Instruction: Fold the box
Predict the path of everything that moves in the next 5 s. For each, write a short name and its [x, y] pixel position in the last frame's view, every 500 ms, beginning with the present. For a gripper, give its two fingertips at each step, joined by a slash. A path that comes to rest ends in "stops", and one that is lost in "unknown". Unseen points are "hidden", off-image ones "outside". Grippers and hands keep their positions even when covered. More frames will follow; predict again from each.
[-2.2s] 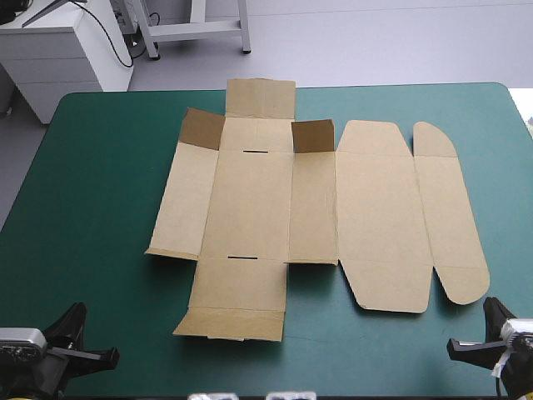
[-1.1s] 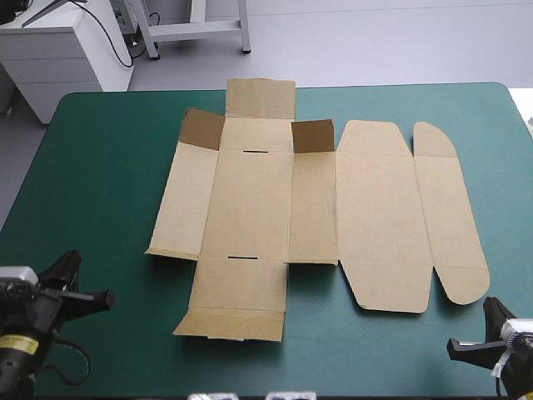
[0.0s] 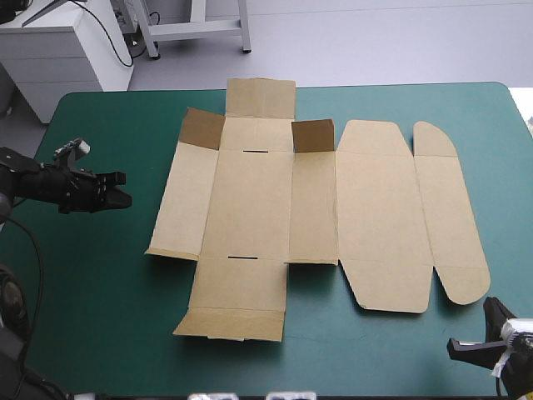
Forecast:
brown cardboard box: [313, 212] [313, 212] [313, 212] [314, 212] [307, 211] [286, 210] [269, 234] [272, 255] [277, 257] [275, 254] [280, 254]
left gripper: [132, 198]/[132, 203] [157, 203]/[151, 213] [182, 208]/[171, 222] [194, 212]/[187, 220] [186, 214]/[182, 218] [179, 195]/[175, 197] [197, 165]/[195, 168] [221, 151]/[221, 156] [235, 146]/[235, 150] [241, 143]/[241, 148] [246, 148]/[246, 153]

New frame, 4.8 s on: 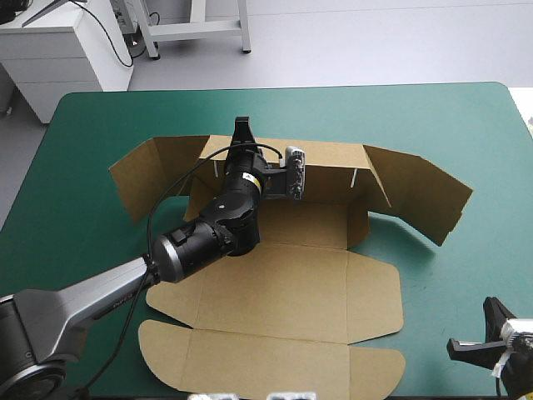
brown cardboard box: [278, 252] [282, 258] [286, 263] [286, 263] [286, 263] [286, 262] [284, 262] [280, 265] [277, 266] [273, 266] [270, 264]
left gripper: [245, 144]/[245, 149] [248, 155]/[248, 160] [252, 166]/[252, 171] [251, 166]/[251, 171] [251, 166]/[251, 171] [251, 166]/[251, 171] [251, 166]/[251, 171] [251, 167]/[251, 172] [253, 168]/[253, 173] [255, 168]/[255, 173] [258, 165]/[258, 170]
right gripper: [488, 299]/[493, 298] [488, 297]/[493, 296] [486, 292]/[492, 291] [447, 226]/[452, 226] [409, 160]/[413, 160] [398, 165]/[402, 165] [395, 176]/[399, 176] [393, 199]/[398, 198] [388, 229]/[391, 226] [381, 256]/[383, 252] [379, 267]/[381, 262]

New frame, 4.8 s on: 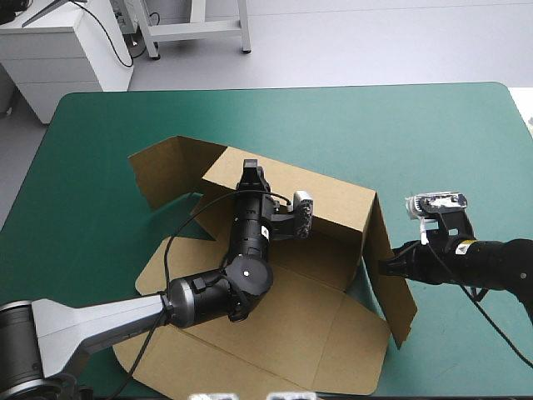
brown cardboard box: [270, 267] [271, 260] [271, 258] stops
left gripper: [257, 168]/[257, 173] [260, 160]/[260, 165] stops
right gripper: [379, 267]/[381, 262] [378, 267]/[381, 262] [374, 259]/[377, 254] [363, 259]/[367, 254] [353, 261]/[357, 256] [342, 265]/[374, 247] [346, 268]/[382, 251] [347, 272]/[380, 258] [339, 278]/[358, 270] [329, 289]/[335, 286] [331, 272]/[337, 269]

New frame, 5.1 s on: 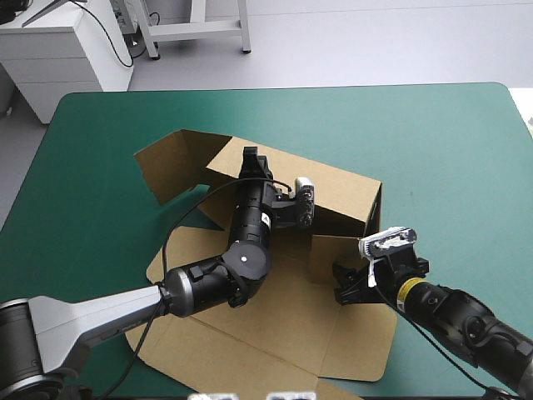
brown cardboard box: [271, 254] [263, 247] [279, 249] [267, 246] [259, 244] [257, 243] [276, 250] [283, 252] [297, 253] [302, 254] [307, 256]
left gripper: [261, 157]/[261, 162] [254, 153]/[254, 158] [257, 154]/[257, 159] [252, 153]/[252, 158] [249, 152]/[249, 157] [250, 151]/[250, 156] [262, 156]/[262, 161] [265, 158]/[265, 163] [267, 158]/[267, 163] [270, 158]/[270, 163] [269, 154]/[269, 169]
right gripper: [332, 267]/[338, 264] [315, 258]/[322, 256] [327, 228]/[349, 224] [333, 221]/[365, 212] [340, 219]/[363, 212] [340, 219]/[355, 214] [325, 229]/[332, 226] [334, 212]/[345, 210] [343, 198]/[375, 192] [358, 202]/[374, 198] [367, 205]/[374, 202]

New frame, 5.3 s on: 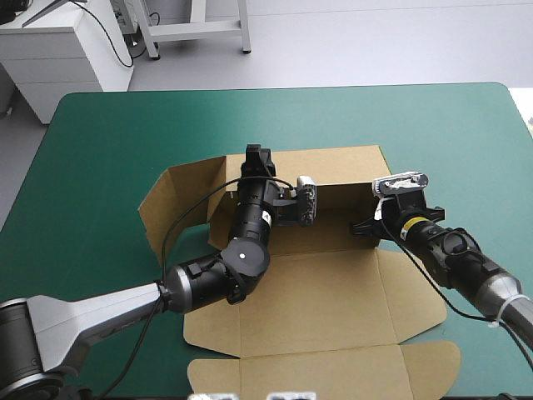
brown cardboard box: [309, 258] [309, 258] [310, 258] [310, 242] [309, 235] [310, 232] [312, 236] [313, 238] [310, 226] [308, 222] [315, 246]
left gripper: [266, 149]/[265, 176] [266, 163]/[265, 186] [266, 177]/[266, 197] [266, 185]/[266, 195] [252, 173]/[252, 179] [249, 214]/[246, 216] [181, 193]/[179, 198] [115, 164]/[114, 171] stops
right gripper: [367, 206]/[375, 203] [367, 205]/[375, 203] [367, 205]/[375, 203] [365, 187]/[372, 184] [364, 176]/[371, 173] [369, 175]/[376, 173] [374, 174]/[381, 172] [379, 170]/[384, 169] [381, 160]/[386, 159] [382, 157]/[388, 156] [383, 186]/[389, 185]

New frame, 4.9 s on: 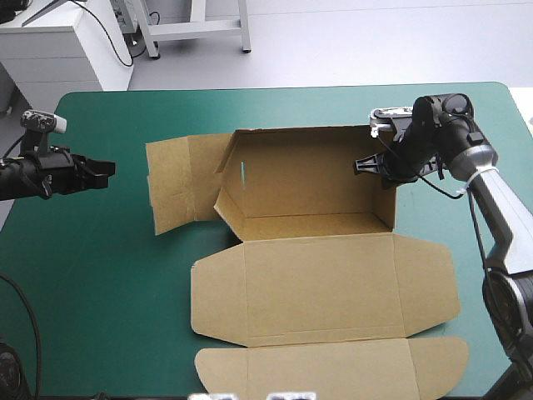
brown cardboard box: [313, 246] [320, 245] [319, 238] [317, 231] [317, 231] [316, 230] [310, 206] [300, 180] [300, 184] [318, 188] [340, 193]
left gripper: [116, 165]/[115, 172] [116, 165]/[115, 172] [117, 165]/[116, 172] [118, 166]/[117, 173] [121, 170]/[120, 177] [124, 173]/[123, 180] [126, 176]/[125, 182] [136, 158]/[136, 164] [177, 155]/[177, 161] [203, 149]/[203, 156] [226, 142]/[226, 149]
right gripper: [383, 186]/[389, 185] [384, 185]/[390, 184] [375, 169]/[389, 169] [366, 153]/[388, 153] [362, 178]/[388, 177] [376, 190]/[384, 189] [377, 163]/[384, 161] [387, 134]/[394, 133] [382, 136]/[388, 134] [392, 138]/[398, 137] [405, 141]/[412, 140]

